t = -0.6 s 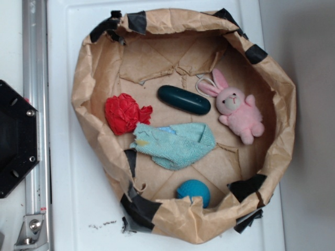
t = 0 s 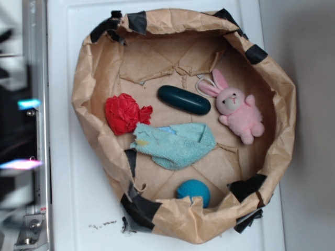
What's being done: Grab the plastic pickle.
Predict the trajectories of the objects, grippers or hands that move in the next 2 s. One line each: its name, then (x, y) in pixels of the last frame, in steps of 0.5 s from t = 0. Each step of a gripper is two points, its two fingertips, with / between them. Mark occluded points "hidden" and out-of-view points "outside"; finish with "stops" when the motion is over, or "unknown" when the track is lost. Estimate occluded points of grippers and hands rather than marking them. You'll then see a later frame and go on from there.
black robot gripper: outside (142, 65)/(133, 117) (194, 74)/(180, 116) (192, 71)/(179, 106) (188, 69)/(179, 99)

